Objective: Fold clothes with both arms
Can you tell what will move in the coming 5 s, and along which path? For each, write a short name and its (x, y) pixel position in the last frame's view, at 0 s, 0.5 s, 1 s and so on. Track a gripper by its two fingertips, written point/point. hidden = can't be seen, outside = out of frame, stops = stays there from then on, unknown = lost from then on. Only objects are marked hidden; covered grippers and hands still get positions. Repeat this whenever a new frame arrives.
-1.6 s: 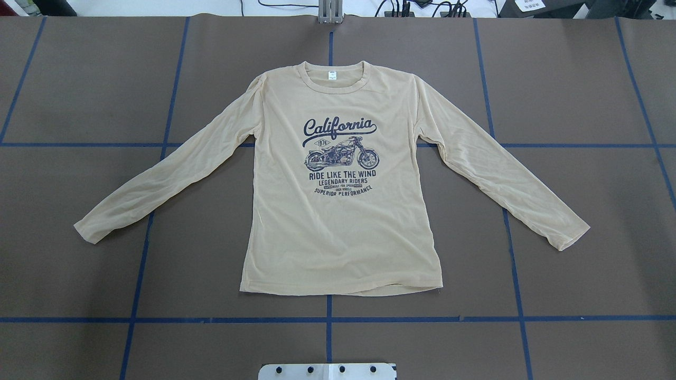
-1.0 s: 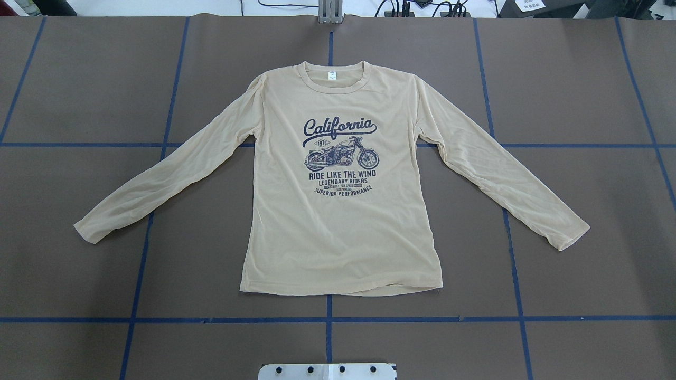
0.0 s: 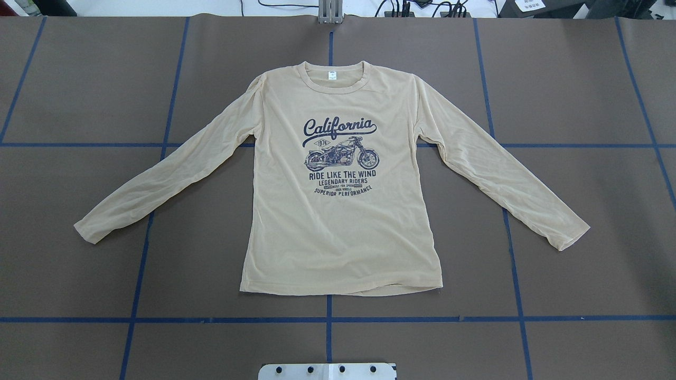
robot's right gripper: outside outside (639, 176)/outside (592, 209)/(630, 206) (570, 220)/(601, 217) (572, 220)/(592, 218) (575, 220)/(589, 219) (579, 223)/(592, 222) (577, 226)/(590, 225) (582, 227)/(583, 227) (580, 222)/(581, 222)

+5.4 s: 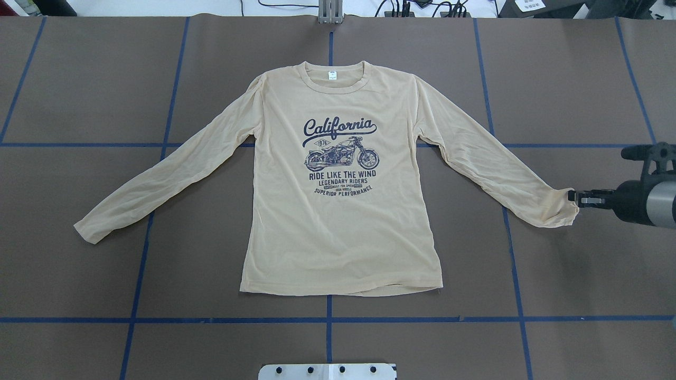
cream long-sleeve shirt: (335, 180) (328, 178) (322, 177) (318, 177) (316, 179) stops
robot's left gripper: outside outside outside outside outside outside outside outside outside outside/(9, 96) (37, 118)/(70, 132)
robot's right gripper: (569, 196)/(570, 196) (504, 130)/(505, 130) (424, 71)/(425, 71) (337, 43)/(338, 43) (269, 67)/(270, 67) (245, 90)/(246, 90) (234, 87)/(240, 88) (210, 77)/(243, 82) (235, 60)/(281, 65) (365, 73)/(411, 72) (527, 105)/(574, 95)

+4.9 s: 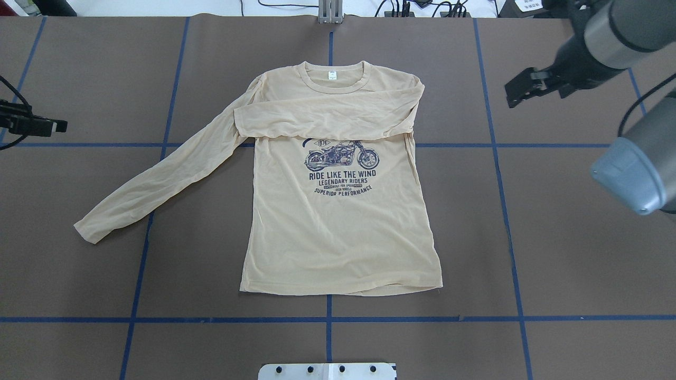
robot's left gripper: (33, 113)/(66, 128) (46, 154)/(81, 168) (46, 182)/(77, 192) (71, 206)/(91, 210) (75, 211)/(90, 214) (74, 214)/(88, 217) (76, 219)/(90, 222) (76, 221)/(88, 223) (82, 222)/(82, 222) (77, 215)/(77, 215) (98, 144)/(98, 144)
robot's right gripper: (509, 103)/(557, 93) (662, 124)/outside outside stops

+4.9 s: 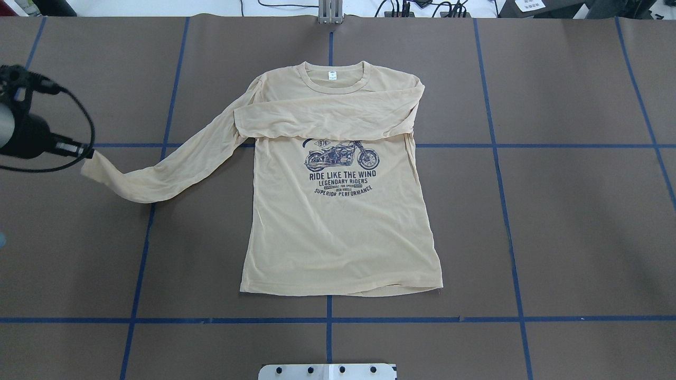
cream long-sleeve shirt: (316, 179) (322, 179) (328, 178) (334, 177) stops
robot's left gripper: (92, 154)/(92, 154) (147, 91)/(148, 91) (216, 34)/(216, 34) outside (372, 35)/(372, 35) (404, 69)/(404, 69) (422, 68)/(427, 66) (401, 70)/(443, 56) (325, 93)/(369, 90) (219, 127)/(263, 135) (169, 160)/(214, 167)
robot's right gripper: outside outside outside outside outside outside outside outside outside (621, 129)/(664, 127) (542, 178)/(587, 181)

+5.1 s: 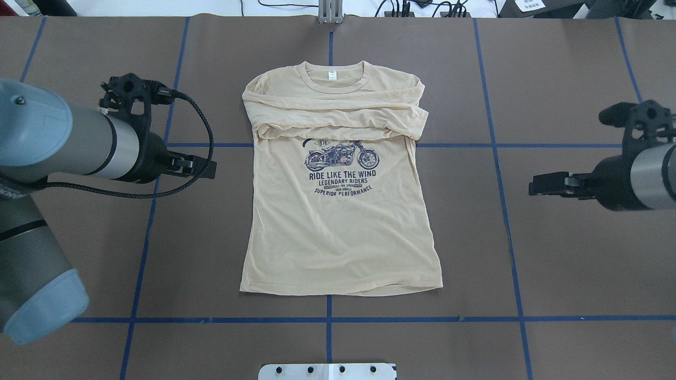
robot's left gripper: (168, 167)/(213, 174) (189, 224)/(232, 226) (210, 254)/(246, 253) (229, 276)/(255, 274) (238, 286)/(258, 285) (242, 290)/(256, 290) (249, 290)/(250, 290) (251, 289)/(252, 289) (252, 284)/(252, 284) stops
robot's right gripper: (533, 188)/(579, 192) (502, 238)/(548, 242) (494, 245)/(540, 249) (492, 245)/(538, 249) (492, 245)/(539, 249) (492, 245)/(539, 249) (492, 246)/(538, 249) (471, 246)/(515, 249) (454, 258)/(493, 262) (436, 271)/(463, 274) (428, 280)/(451, 282)

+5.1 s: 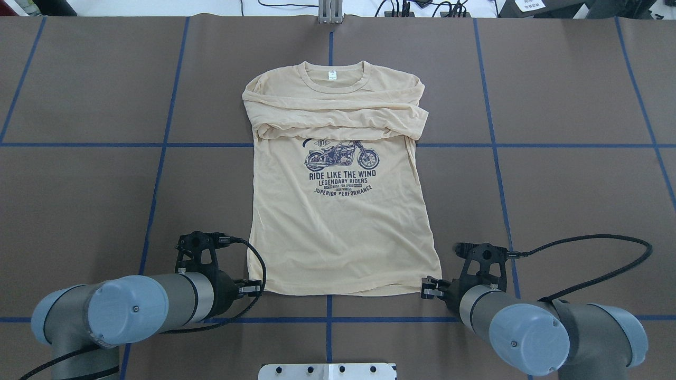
cream long-sleeve shirt: (338, 180) (338, 180) (338, 180) (338, 180) (338, 180) (338, 181) (337, 189) (343, 255) (348, 284) (347, 259) (345, 235)
robot's left gripper: (254, 284)/(254, 284) (253, 284)/(253, 284) (253, 284)/(253, 284) (253, 284)/(253, 284) (253, 284)/(254, 284) (253, 283)/(254, 283) (241, 295)/(241, 295) (214, 363)/(215, 363) outside (250, 292)/(250, 292) (250, 216)/(250, 215)
robot's right gripper: (428, 281)/(451, 283) (428, 288)/(449, 290) (425, 288)/(444, 289) (426, 283)/(445, 284) (430, 280)/(444, 282) (432, 278)/(432, 278) (436, 283)/(437, 283) (458, 367)/(459, 367) outside (443, 290)/(443, 290) (436, 221)/(437, 221)

